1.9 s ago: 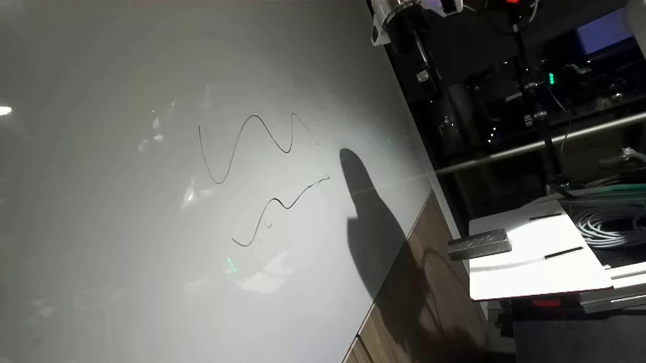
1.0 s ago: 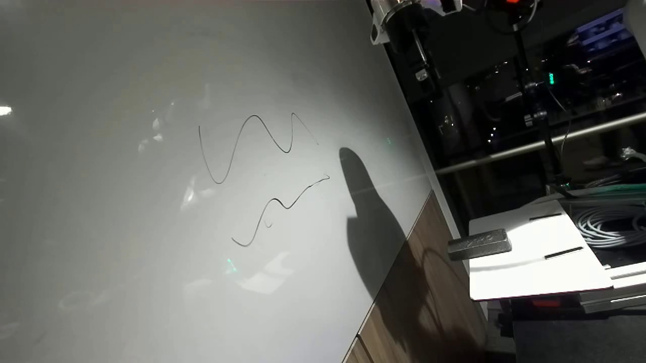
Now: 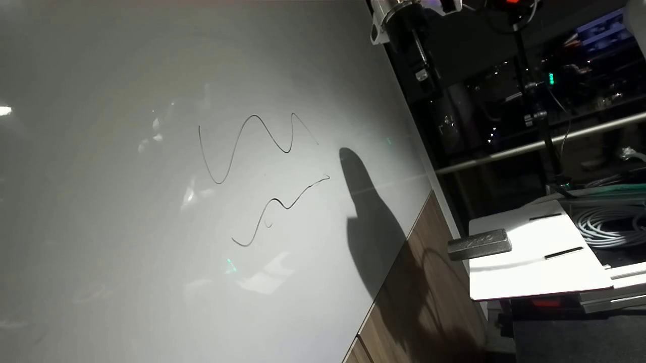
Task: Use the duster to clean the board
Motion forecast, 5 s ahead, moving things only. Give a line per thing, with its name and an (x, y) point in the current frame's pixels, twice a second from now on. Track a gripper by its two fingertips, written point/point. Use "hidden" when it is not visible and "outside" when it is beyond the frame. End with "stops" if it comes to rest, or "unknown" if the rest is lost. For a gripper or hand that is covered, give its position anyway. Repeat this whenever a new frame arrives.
gripper: (439, 99)/(431, 93) (438, 113)/(436, 109) (425, 148)/(420, 155) (458, 173)/(458, 188) (460, 185)/(464, 203) (462, 195)/(465, 214) (477, 214)/(482, 234) (482, 225)/(488, 246) stops

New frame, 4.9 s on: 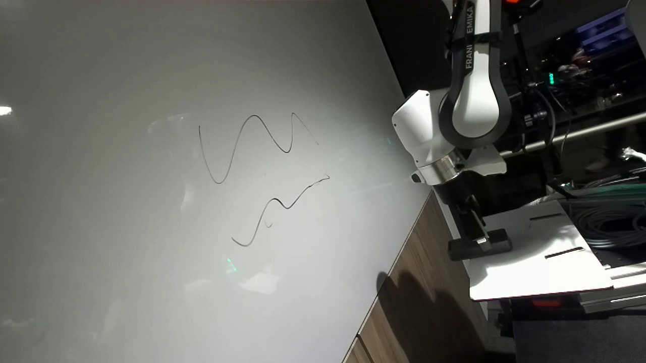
black board duster: (479, 244) (480, 245) (474, 244) (416, 214) (324, 165) (254, 128) (216, 143) (200, 148) (227, 135) (275, 121) (319, 112)
gripper: (482, 227)/(489, 248) (483, 234)/(487, 248) (482, 236)/(486, 248) (426, 208)/(430, 220) (332, 158)/(334, 171) (267, 119)/(264, 133) (229, 132)/(224, 148) (217, 145)/(210, 162) (236, 136)/(227, 151) (289, 119)/(282, 130) (332, 111)/(325, 120)

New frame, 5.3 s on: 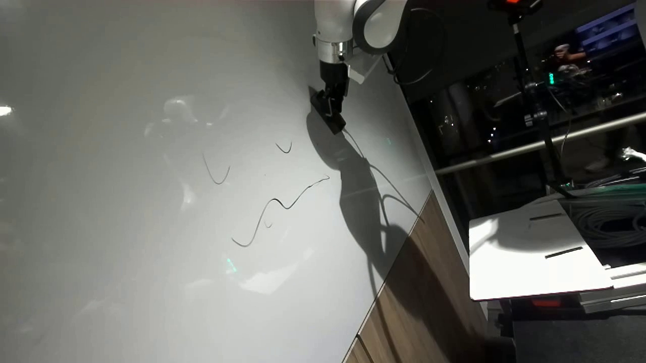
black board duster: (328, 112) (322, 141) (309, 150) (272, 148) (244, 162) (216, 182) (192, 195) (225, 173) (276, 136) (318, 125) (318, 133)
gripper: (337, 113)/(330, 122) (333, 142)/(327, 152) (318, 150)/(313, 160) (281, 146)/(275, 157) (263, 159)/(256, 171) (229, 181)/(222, 197) (210, 191)/(203, 211) (241, 170)/(236, 187) (289, 130)/(285, 143) (329, 121)/(324, 133) (331, 129)/(326, 140)

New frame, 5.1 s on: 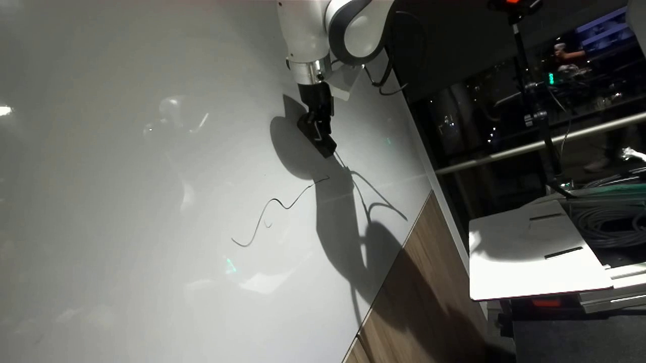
black board duster: (317, 135) (307, 156) (315, 170) (329, 165) (332, 164) (317, 180) (290, 204) (262, 230) (236, 251) (227, 222) (242, 172)
gripper: (327, 133)/(322, 144) (314, 153)/(309, 165) (325, 171)/(321, 184) (337, 162)/(333, 173) (342, 159)/(338, 170) (328, 177)/(325, 190) (301, 196)/(297, 212) (276, 219)/(273, 239) (251, 241)/(246, 264) (246, 215)/(242, 236) (260, 165)/(255, 182)

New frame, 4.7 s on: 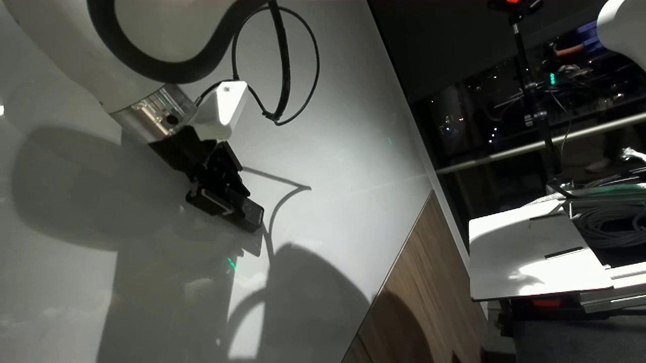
black board duster: (225, 207) (272, 184) (356, 204) (422, 198) (465, 192) (484, 208) (483, 215) (478, 220) (479, 226) (480, 232) (479, 235)
gripper: (246, 196)/(241, 215) (284, 169)/(279, 184) (369, 206)/(369, 220) (431, 183)/(435, 195) (474, 178)/(478, 188) (493, 193)/(498, 203) (495, 204)/(499, 215) (486, 209)/(490, 219) (486, 215)/(489, 226) (487, 220)/(491, 231) (487, 223)/(490, 234)

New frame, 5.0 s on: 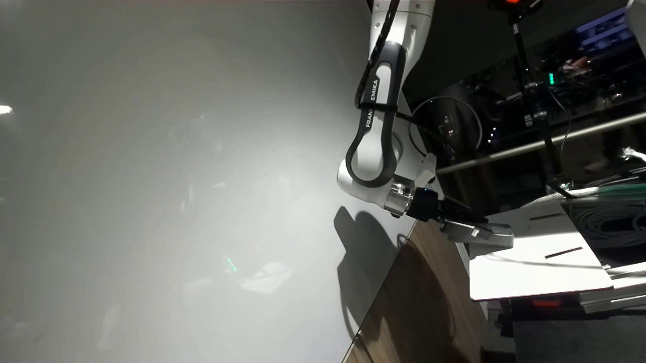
gripper: (487, 223)/(490, 234) (489, 224)/(495, 239) (488, 223)/(495, 243) (451, 205)/(460, 223) (413, 161)/(421, 175) (395, 127)/(399, 137) stops

